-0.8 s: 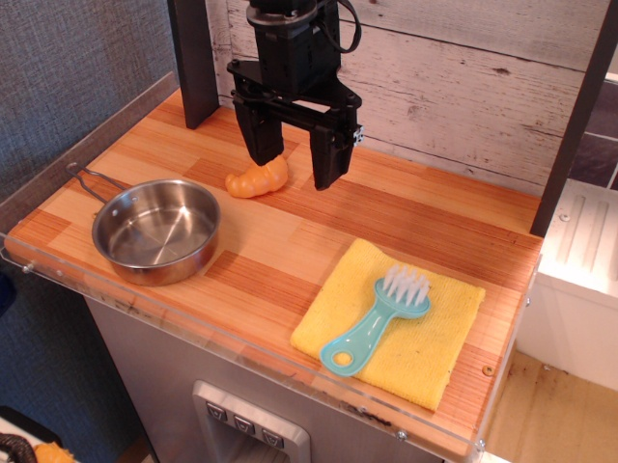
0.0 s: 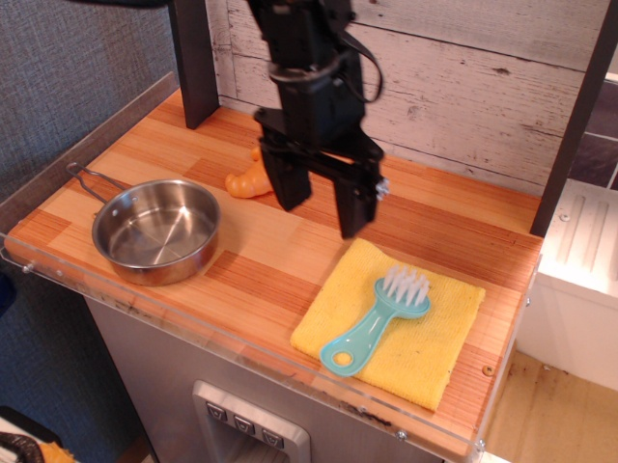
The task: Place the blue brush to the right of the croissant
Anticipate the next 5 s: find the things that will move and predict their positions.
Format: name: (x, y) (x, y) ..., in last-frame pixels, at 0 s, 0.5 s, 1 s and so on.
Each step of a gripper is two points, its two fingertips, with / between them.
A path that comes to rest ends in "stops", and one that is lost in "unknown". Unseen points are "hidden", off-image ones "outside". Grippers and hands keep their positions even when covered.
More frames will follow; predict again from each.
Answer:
blue brush with white bristles: (379, 318) (379, 318) (379, 318) (379, 318) (379, 318) (379, 318) (379, 312) (377, 298) (364, 257) (335, 211) (334, 194)
black robot gripper: (294, 206)/(352, 234) (353, 264)/(416, 301) (374, 291)/(434, 338) (366, 291)/(425, 340) (356, 286)/(414, 335) (346, 282)/(402, 331) (352, 296)/(394, 333) (358, 303)/(384, 326) (345, 263)/(369, 277) (315, 218)/(337, 230) (313, 202)/(335, 213)

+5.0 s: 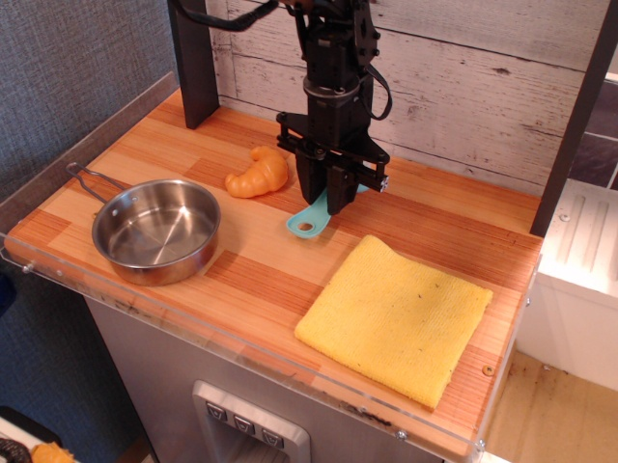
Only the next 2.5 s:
black robot gripper: (313, 202)/(335, 213) (310, 190)/(333, 201) (311, 191)/(332, 203) (297, 189)/(337, 208) (276, 184)/(328, 209) (275, 199)/(331, 226)

